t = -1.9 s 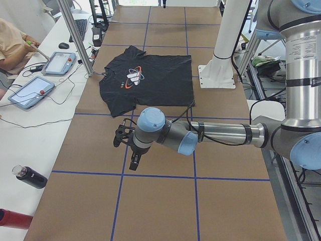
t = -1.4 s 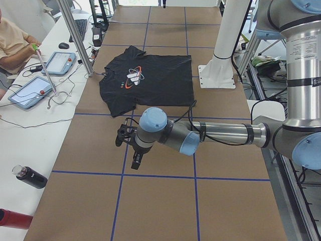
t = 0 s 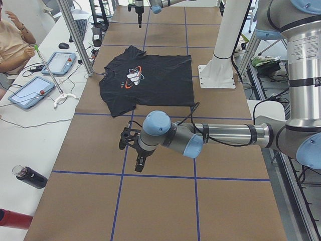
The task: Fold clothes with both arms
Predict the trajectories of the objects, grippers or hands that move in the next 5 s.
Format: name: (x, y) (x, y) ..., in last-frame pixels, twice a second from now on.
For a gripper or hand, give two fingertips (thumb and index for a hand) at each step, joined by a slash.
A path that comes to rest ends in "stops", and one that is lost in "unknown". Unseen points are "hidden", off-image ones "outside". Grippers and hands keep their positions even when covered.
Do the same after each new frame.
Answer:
human hand on the right: (32, 49)/(34, 52) (36, 45)/(38, 48) (36, 44)/(38, 47) (36, 45)/(38, 48) (36, 44)/(38, 47) (36, 44)/(38, 47) (36, 44)/(38, 47) (36, 44)/(38, 47) (36, 44)/(38, 47) (36, 44)/(38, 47) (35, 41)/(37, 44)
robot's right gripper: (141, 28)/(141, 24) (133, 42)/(134, 38) (129, 47)/(131, 43) (130, 47)/(131, 43) (131, 48)/(132, 44) (131, 47)/(132, 45) (131, 44)/(131, 44) (134, 45)/(134, 45) (129, 53)/(129, 53) (128, 59)/(128, 59) (128, 61)/(128, 61)

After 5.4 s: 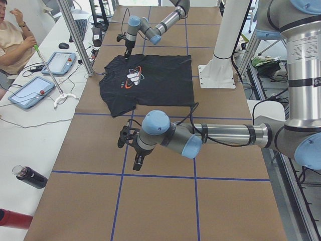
human hand on the left: (14, 14)/(10, 11) (20, 22)/(16, 19) (26, 30)/(22, 27) (31, 36)/(28, 33) (32, 36)/(28, 33) (32, 36)/(29, 33) (32, 36)/(29, 33) (32, 35)/(29, 32) (32, 36)/(29, 33) stops
robot's left gripper: (133, 162)/(140, 145) (127, 150)/(134, 134) (116, 134)/(122, 120) (115, 120)/(120, 109) (114, 117)/(118, 108) (112, 119)/(116, 110) (111, 118)/(115, 111) (111, 117)/(114, 112) (111, 117)/(113, 112) (112, 115)/(113, 114) (113, 104)/(113, 104)
robot's right gripper: (127, 62)/(129, 59) (134, 59)/(137, 55) (143, 51)/(146, 48) (149, 45)/(152, 42) (153, 43)/(156, 39) (154, 40)/(157, 37) (154, 40)/(157, 36) (155, 40)/(157, 37) (155, 40)/(158, 37) (155, 40)/(158, 37) (155, 38)/(157, 35)

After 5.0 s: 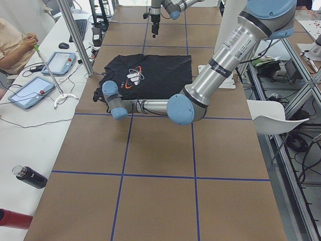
robot's left gripper: (114, 103)/(114, 103) (122, 85)/(122, 85) (123, 82)/(123, 82) (120, 83)/(120, 83) (124, 83)/(124, 75) (133, 82)/(134, 71) (138, 84)/(139, 72) (140, 86)/(140, 74) (142, 85)/(142, 73) stops
robot's right gripper: (155, 38)/(157, 35) (154, 37)/(157, 35) (154, 37)/(157, 35) (154, 37)/(157, 35) (153, 38)/(156, 35) (156, 44)/(161, 42) (173, 54)/(179, 51) (185, 55)/(191, 52) (187, 55)/(192, 52) stops

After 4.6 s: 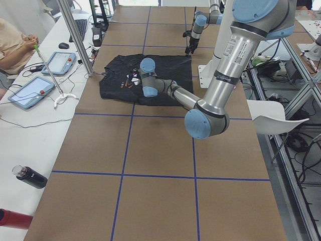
human hand on the left: (33, 38)/(29, 36) (33, 38)/(29, 36) (34, 38)/(29, 36) (34, 38)/(30, 36) (34, 38)/(30, 36) (27, 32)/(23, 29) (15, 22)/(12, 18) (3, 13)/(2, 7) stops
robot's left gripper: (143, 86)/(143, 74) (143, 86)/(143, 74) (142, 87)/(142, 74) (143, 87)/(143, 74) (143, 86)/(143, 74) (147, 87)/(146, 75) (169, 91)/(165, 80) (184, 100)/(179, 91) (190, 106)/(185, 98) (193, 107)/(189, 100) (196, 107)/(192, 102)

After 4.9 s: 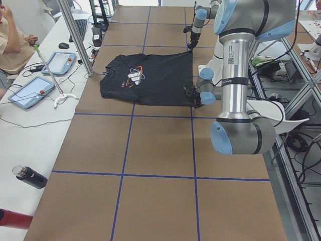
black printed T-shirt: (148, 79) (148, 79) (149, 78) (152, 77) (149, 78) (142, 78) (137, 78) (134, 78) stops
human hand on the left: (3, 12)/(1, 6) (3, 12)/(1, 6) (3, 12)/(1, 6) (3, 12)/(1, 6) (3, 12)/(1, 7) (2, 14)/(1, 9) (2, 16)/(0, 10) (2, 17)/(0, 11) (4, 18)/(2, 12) (7, 20)/(6, 14) (23, 32)/(21, 28)
robot's left gripper: (196, 107)/(192, 101) (194, 105)/(194, 104) (197, 100)/(196, 100) (202, 89)/(202, 89) (189, 77)/(189, 77) (167, 77)/(167, 77) (145, 86)/(145, 86) (136, 88)/(136, 88) (126, 92)/(126, 92) (120, 97)/(120, 97) (116, 100)/(116, 100)
robot's right gripper: (191, 53)/(191, 53) (191, 53)/(191, 53) (191, 53)/(191, 52) (193, 47)/(193, 47) (183, 46)/(184, 46) (165, 40)/(165, 40) (151, 39)/(151, 39) (140, 40)/(140, 39) (131, 44)/(131, 44) (127, 48)/(127, 48) (126, 49)/(126, 49)

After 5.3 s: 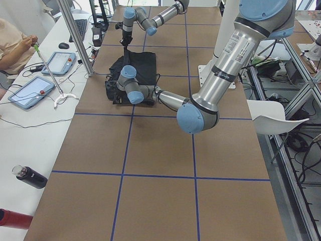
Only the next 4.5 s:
black printed T-shirt: (132, 78) (132, 79) (132, 79) (132, 79) (132, 79) (132, 79) (132, 78) (133, 78) (144, 73) (156, 67)
robot's left gripper: (116, 101)/(116, 101) (116, 102)/(116, 98) (115, 100)/(114, 96) (114, 99)/(114, 96) (114, 99)/(114, 95) (114, 99)/(114, 95) (114, 99)/(114, 95) (114, 99)/(114, 96) (114, 99)/(114, 95) (115, 94)/(115, 90)
robot's right gripper: (126, 49)/(126, 49) (123, 49)/(128, 47) (128, 48)/(136, 46) (142, 50)/(150, 49) (147, 53)/(155, 52) (149, 55)/(156, 54) (151, 56)/(155, 56) (154, 54)/(154, 54) (164, 46)/(164, 46) (188, 48)/(188, 48)

